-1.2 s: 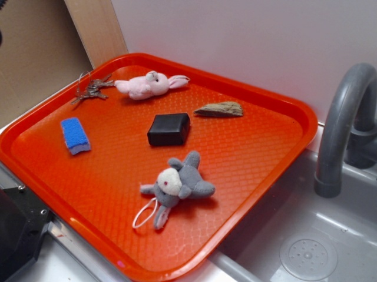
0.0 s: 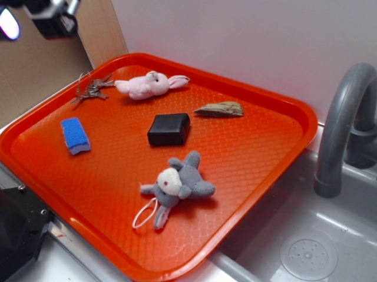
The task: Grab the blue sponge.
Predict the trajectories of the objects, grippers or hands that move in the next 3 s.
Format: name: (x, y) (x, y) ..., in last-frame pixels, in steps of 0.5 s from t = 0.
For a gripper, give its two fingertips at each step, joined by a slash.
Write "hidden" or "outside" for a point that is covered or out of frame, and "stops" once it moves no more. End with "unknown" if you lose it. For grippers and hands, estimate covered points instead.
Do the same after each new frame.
blue sponge: (75, 136) (75, 136) (75, 136) (75, 135) (75, 135) (84, 110) (99, 66)
black robot gripper: (12, 36)/(48, 34) (32, 77)/(68, 68) (51, 111)/(84, 100) (58, 132)/(87, 124) (61, 140)/(82, 136) (75, 110)/(90, 111) (92, 61)/(107, 68)

